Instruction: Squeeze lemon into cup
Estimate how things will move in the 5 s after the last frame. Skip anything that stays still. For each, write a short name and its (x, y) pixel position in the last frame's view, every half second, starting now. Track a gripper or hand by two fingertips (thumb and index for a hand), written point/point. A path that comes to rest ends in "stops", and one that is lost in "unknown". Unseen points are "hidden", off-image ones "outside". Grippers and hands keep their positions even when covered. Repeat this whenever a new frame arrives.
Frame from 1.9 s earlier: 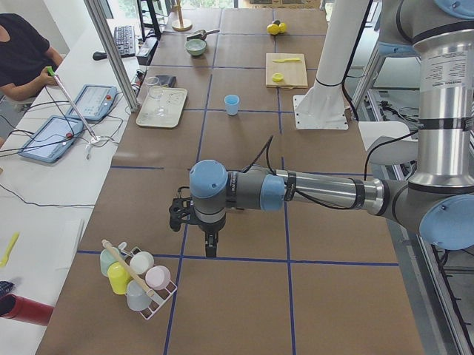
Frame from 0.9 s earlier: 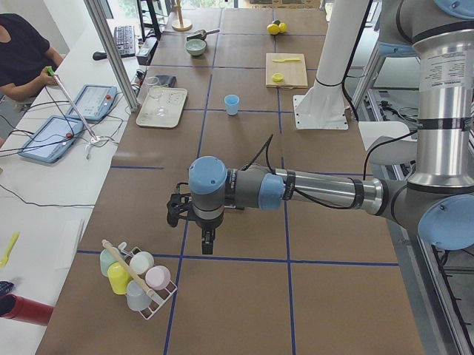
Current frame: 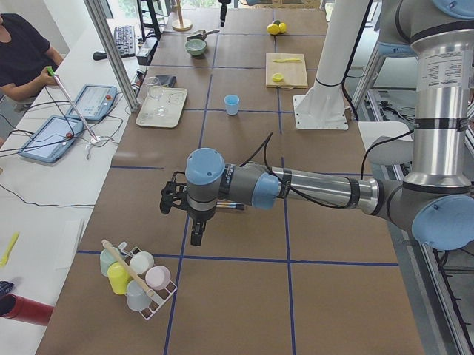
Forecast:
human hand on the left: (52, 75)/(58, 81) (53, 59)/(59, 64) (53, 44)/(60, 47) (73, 52)/(79, 51) (92, 60)/(99, 55) stops
robot's right gripper: (223, 28)/(224, 24) (233, 42)/(235, 38) (250, 59)/(253, 53) (265, 74)/(267, 67) (274, 78)/(274, 70) (277, 80)/(277, 72) stops

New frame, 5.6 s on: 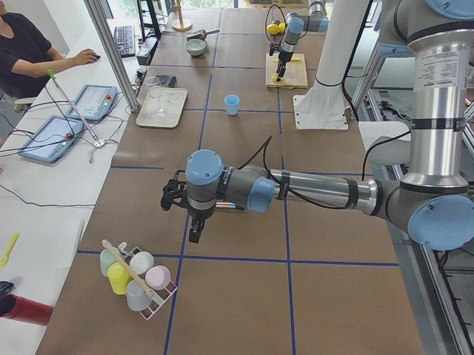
yellow lemon slice: (278, 76) (278, 76) (278, 76) (277, 76) (277, 76) (276, 74) (271, 69) (266, 63) (257, 69) (248, 76) (236, 83)
human hand on the left: (92, 61)/(99, 57) (92, 61)/(99, 57) (92, 61)/(99, 57) (88, 58)/(95, 54) (85, 56)/(91, 52) (81, 54)/(87, 50) outside outside outside outside outside
robot's right gripper: (277, 82)/(277, 75) (277, 82)/(277, 75) (277, 82)/(277, 75) (277, 82)/(277, 76) (276, 81)/(276, 76) (275, 80)/(275, 75) (273, 76)/(273, 71) (266, 68)/(267, 63) (258, 68)/(260, 63) (248, 81)/(250, 76) (232, 91)/(234, 85)

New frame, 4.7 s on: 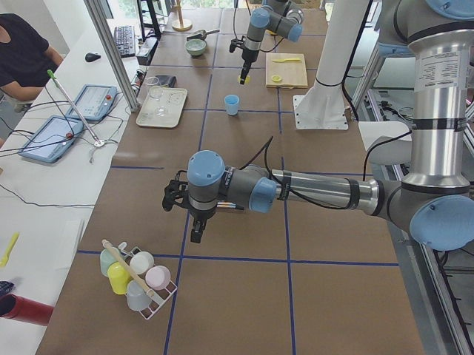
yellow lemon slice: (244, 79) (231, 86) (229, 91) (229, 95) hidden hidden hidden hidden hidden hidden hidden
robot's left gripper: (198, 238)/(205, 213) (197, 237)/(205, 212) (197, 236)/(205, 211) (197, 235)/(205, 211) (197, 235)/(204, 210) (197, 235)/(205, 210) (196, 235)/(204, 210) (195, 219)/(202, 196) (208, 194)/(213, 174) (206, 182)/(210, 163) (204, 200)/(208, 181)
robot's right gripper: (242, 85)/(244, 80) (228, 93)/(230, 87) (225, 99)/(227, 93) (226, 101)/(229, 95) (228, 102)/(231, 95) (229, 101)/(232, 95) (230, 100)/(233, 92) (228, 90)/(232, 81) (226, 70)/(228, 61) (220, 48)/(220, 40) (220, 27)/(219, 22)

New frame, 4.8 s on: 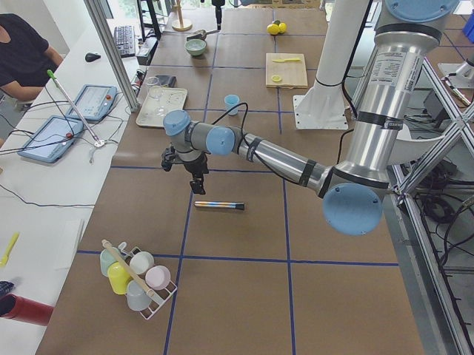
metal muddler with black tip: (219, 206) (219, 206) (219, 206) (219, 206) (219, 206) (219, 206) (211, 195) (202, 182) (193, 170) (191, 147) (190, 122)
robot's left gripper: (203, 194)/(207, 175) (207, 208)/(211, 189) (212, 208)/(216, 190) (212, 212)/(217, 194) (215, 214)/(219, 196) (216, 215)/(220, 197) (218, 209)/(219, 203) (211, 198)/(212, 193) (194, 176)/(196, 170) (181, 150)/(184, 145) (185, 123)/(187, 119)
robot's right gripper: (220, 31)/(219, 25) (220, 24)/(219, 19) (219, 22)/(218, 17) (219, 22)/(218, 17) stops

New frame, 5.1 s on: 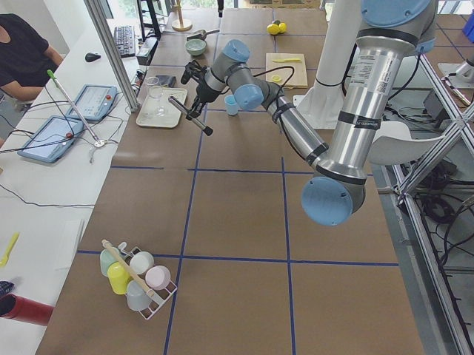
metal muddler with black tip: (190, 115) (202, 97) (214, 78) (220, 75) (224, 78) (226, 80) (228, 82) (227, 84) (226, 86) (226, 88) (226, 90)
robot's left gripper: (188, 120)/(190, 115) (198, 100)/(200, 95) (209, 79)/(211, 74) (222, 78)/(223, 74) (221, 80)/(223, 76) (222, 83)/(224, 80) (226, 84)/(227, 80) (225, 84)/(227, 80) (222, 87)/(224, 84) (222, 91)/(224, 87) (224, 92)/(226, 89)

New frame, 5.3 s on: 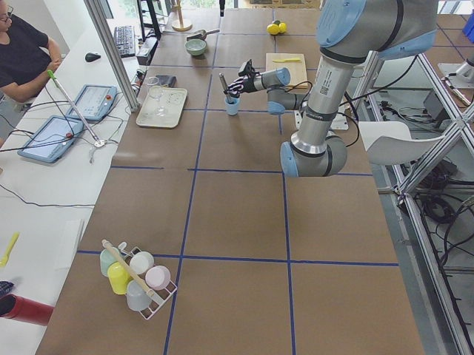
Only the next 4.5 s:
metal muddler with black tip: (227, 91) (227, 83) (220, 77) (210, 71) (208, 87) (212, 118) (215, 149) (221, 172) (227, 190) (224, 199)
robot's left gripper: (224, 93)/(226, 89) (224, 86)/(226, 82) (221, 75)/(223, 71) (209, 71)/(212, 67) (198, 84)/(202, 80) (199, 123)/(201, 118) (210, 154)/(212, 149) (222, 183)/(223, 179) (226, 195)/(227, 190) (222, 204)/(223, 199)
robot's right gripper: (222, 18)/(222, 13) (223, 18)/(223, 13) (228, 14)/(227, 9) (232, 9)/(231, 4) stops

